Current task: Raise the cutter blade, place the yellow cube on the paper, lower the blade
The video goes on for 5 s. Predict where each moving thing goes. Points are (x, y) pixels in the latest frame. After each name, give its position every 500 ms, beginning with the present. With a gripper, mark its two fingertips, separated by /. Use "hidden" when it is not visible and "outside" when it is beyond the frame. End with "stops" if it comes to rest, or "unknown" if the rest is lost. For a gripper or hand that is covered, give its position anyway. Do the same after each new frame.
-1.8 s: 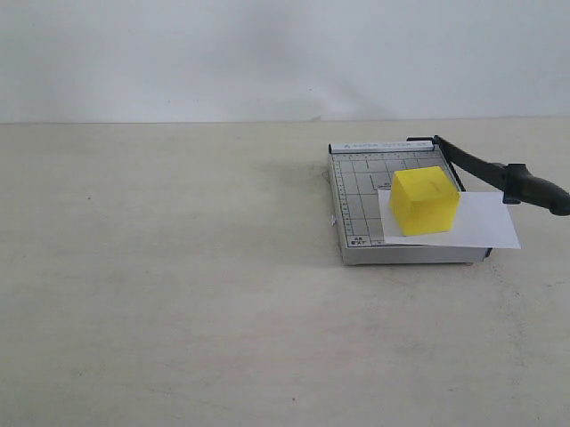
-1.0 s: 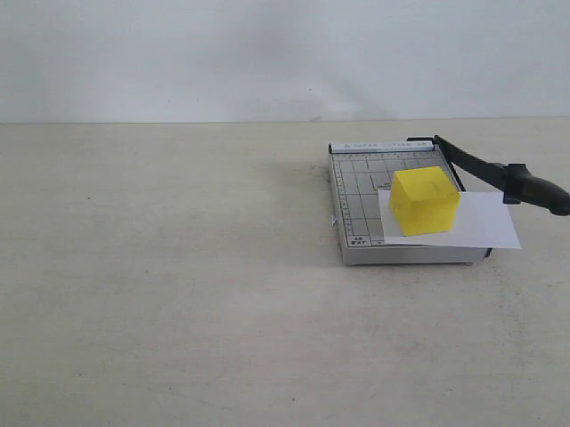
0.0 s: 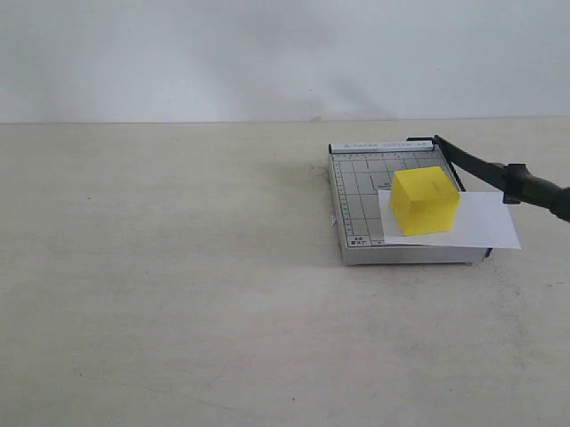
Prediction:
black paper cutter blade arm: (504, 177) (504, 177) (504, 177) (504, 177) (503, 179) (501, 199) (497, 225) stops
black robot gripper: (551, 208)/(566, 190) (525, 196)/(518, 155) (525, 211)/(507, 178) (520, 212)/(501, 182) (527, 213)/(508, 192) (523, 244)/(500, 228) (514, 290)/(484, 277) (512, 317)/(479, 304) (519, 323)/(492, 310) (509, 286)/(494, 266) (517, 246)/(506, 220)

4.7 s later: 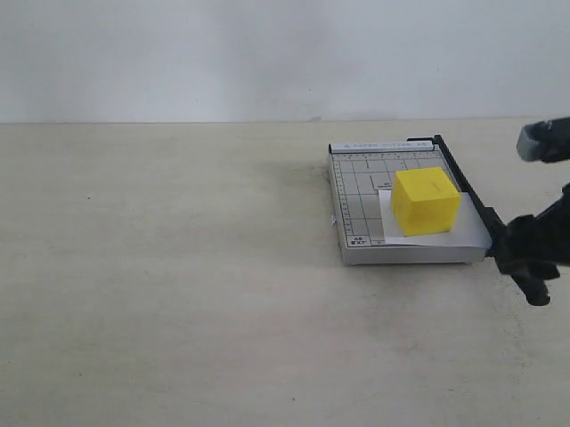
black robot gripper: (505, 271)/(495, 249) (515, 242)/(505, 219) (504, 251)/(497, 234) (504, 240)/(498, 221) outside outside outside outside outside outside outside

